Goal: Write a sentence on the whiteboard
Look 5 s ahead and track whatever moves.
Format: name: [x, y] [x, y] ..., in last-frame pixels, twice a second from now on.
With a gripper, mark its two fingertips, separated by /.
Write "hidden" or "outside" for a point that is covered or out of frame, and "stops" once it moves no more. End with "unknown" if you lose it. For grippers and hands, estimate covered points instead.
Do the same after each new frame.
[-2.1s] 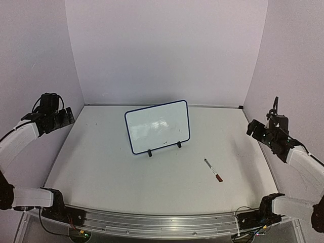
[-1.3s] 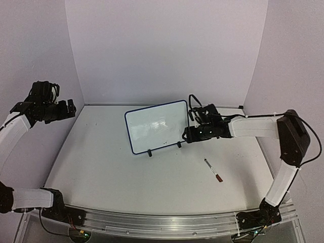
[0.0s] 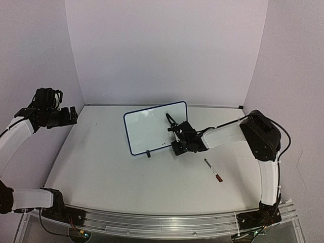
blue-framed whiteboard: [157, 128] [158, 133] [160, 138] stops
white marker pen: [212, 168] [212, 168] [212, 168] [212, 168] [212, 168] [212, 168] [212, 168] [213, 164] [201, 126] [172, 107] [169, 106]
red marker cap: [219, 178] [219, 178] [219, 178] [219, 178] [219, 178] [219, 178] [219, 178] [216, 175] [197, 142] [164, 124] [161, 122]
left gripper: [77, 117]/[75, 116] [77, 117]/[75, 116] [78, 117]/[76, 116] [79, 119]/[77, 118] [80, 119]/[78, 118] [80, 119]/[78, 118] [78, 119]/[76, 118] [101, 122]/[99, 120] [152, 125]/[150, 123] [172, 133]/[170, 130] [168, 129]/[167, 127]
right gripper: [175, 150]/[177, 145] [174, 159]/[177, 154] [180, 164]/[183, 160] [197, 165]/[197, 159] [211, 164]/[214, 160] [207, 166]/[212, 162] [207, 164]/[211, 162] [210, 159]/[214, 159] [201, 123]/[203, 121] [172, 104]/[174, 102] [169, 104]/[171, 102]

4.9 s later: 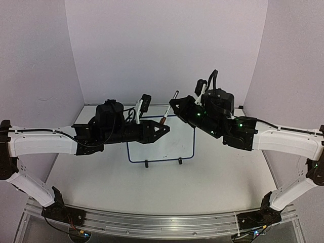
white marker pen: [170, 106] [166, 107] [162, 111] [162, 122] [167, 126] [173, 123] [179, 119] [196, 117] [214, 115] [218, 114] [217, 114]
red marker cap: [162, 122] [159, 123] [151, 126] [146, 135] [147, 140] [148, 142] [148, 144] [149, 160] [149, 176] [151, 181] [152, 182]
left gripper: [169, 130]/[168, 127] [165, 127]/[163, 125] [157, 129]/[156, 126] [151, 139]/[151, 136] [151, 145]/[151, 142] [151, 147]/[151, 144] [151, 148]/[151, 146] [150, 164]/[150, 161] [150, 180]/[150, 176] [152, 184]/[152, 179] [153, 178]/[152, 173]
right gripper: [170, 103]/[172, 101] [166, 105]/[168, 103] [167, 104]/[169, 102] [168, 111]/[169, 108] [167, 125]/[168, 122] [175, 119]/[176, 116] [182, 113]/[183, 110] [199, 112]/[200, 110] [216, 112]/[217, 109] [220, 111]/[221, 108] [219, 111]/[220, 108]

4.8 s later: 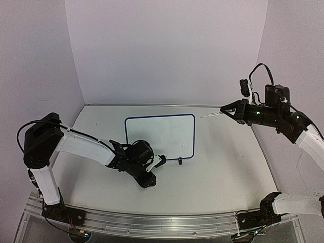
white marker pen: [218, 113] [216, 114] [197, 117] [173, 121] [151, 124] [146, 122] [142, 121] [142, 121] [141, 122] [141, 124] [141, 127]
left gripper: [154, 185]/[154, 180] [151, 170]/[149, 165] [143, 154]/[141, 150] [135, 139]/[133, 136] [127, 125]/[126, 122] stops
right gripper: [220, 110]/[221, 108] [218, 111]/[219, 108] [199, 114]/[200, 112] [175, 119]/[176, 116] [152, 122]/[153, 120] [147, 120]/[148, 118] [143, 119]/[144, 116] [143, 119]/[144, 116] [142, 120]/[143, 118] [141, 122]/[142, 120] [142, 124]/[143, 122]

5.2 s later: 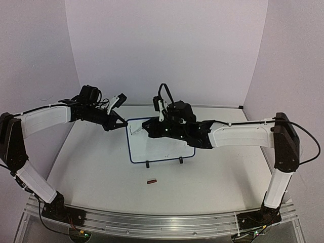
white marker pen: [141, 129] [142, 130] [142, 126] [142, 125] [143, 126] [145, 127] [146, 122] [147, 121] [146, 122] [146, 126] [147, 127]
right gripper: [142, 126]/[143, 124] [142, 127]/[143, 125] [142, 123]/[143, 121] [142, 122]/[143, 120] [143, 124]/[144, 121] [145, 124]/[146, 121] [147, 119]/[148, 116] [147, 118]/[148, 115] [147, 119]/[148, 116] [146, 122]/[147, 120] [146, 124]/[147, 121]

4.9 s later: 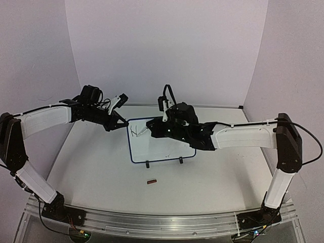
white marker pen: [146, 129] [148, 123] [152, 121] [153, 128] [152, 129] [152, 128] [150, 128] [149, 128] [161, 124] [160, 127] [159, 128]
left gripper: [129, 125]/[128, 123] [128, 130]/[127, 128] [128, 126]/[124, 120] [139, 125]/[134, 115] [143, 129]/[142, 124] [146, 136]/[145, 133] [146, 137]/[145, 134] [147, 138]/[146, 133] [128, 117]/[126, 113] [130, 123]/[128, 120] [131, 128]/[130, 125]
right gripper: [146, 125]/[147, 123] [149, 119]/[150, 116] [153, 116]/[154, 114] [154, 122]/[155, 119] [153, 122]/[154, 119] [153, 121]/[154, 119] [146, 128]/[147, 125] [146, 126]/[146, 123] [158, 121]/[159, 119] [157, 125]/[158, 123] [155, 127]/[156, 124]

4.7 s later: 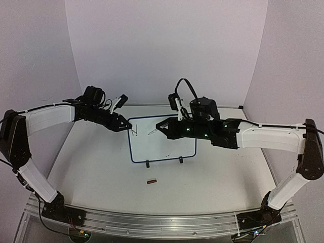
white marker pen: [159, 129] [158, 128] [157, 128] [152, 126] [150, 125] [148, 127] [149, 128] [150, 128] [151, 126] stops
right gripper: [156, 127]/[157, 125] [155, 127]/[156, 124] [153, 126]/[154, 124] [149, 125]/[150, 123] [147, 124]/[148, 121] [144, 126]/[145, 123] [145, 127]/[146, 125] [147, 127]/[148, 125] [148, 125]/[149, 122] stops

